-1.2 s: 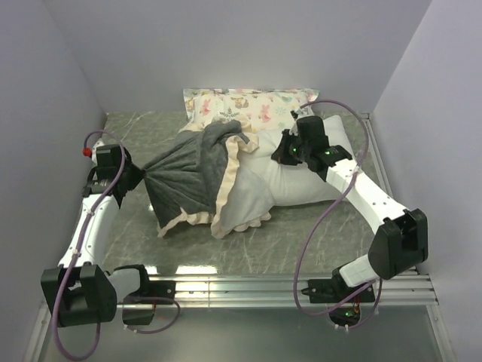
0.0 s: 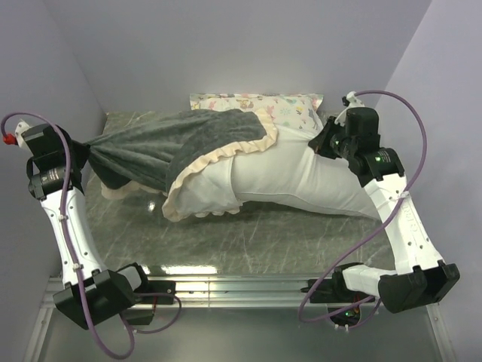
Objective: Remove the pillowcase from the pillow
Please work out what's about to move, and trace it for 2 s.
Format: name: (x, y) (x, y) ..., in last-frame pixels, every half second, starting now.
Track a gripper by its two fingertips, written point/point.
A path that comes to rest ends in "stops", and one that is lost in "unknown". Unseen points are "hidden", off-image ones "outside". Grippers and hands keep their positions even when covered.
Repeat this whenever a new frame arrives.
gray ruffled pillowcase: (185, 160) (163, 185) (170, 192) (167, 195) (164, 196)
white pillow: (280, 170) (328, 167) (299, 162) (269, 182) (252, 198)
robot's left gripper: (85, 147)/(85, 147) (78, 156)/(78, 156) (104, 167)/(104, 167) (125, 169)/(130, 163) (146, 157)/(165, 146)
robot's right gripper: (312, 142)/(312, 142) (338, 140)/(338, 140) (325, 133)/(325, 133) (258, 175)/(258, 175) (253, 168)/(274, 164)

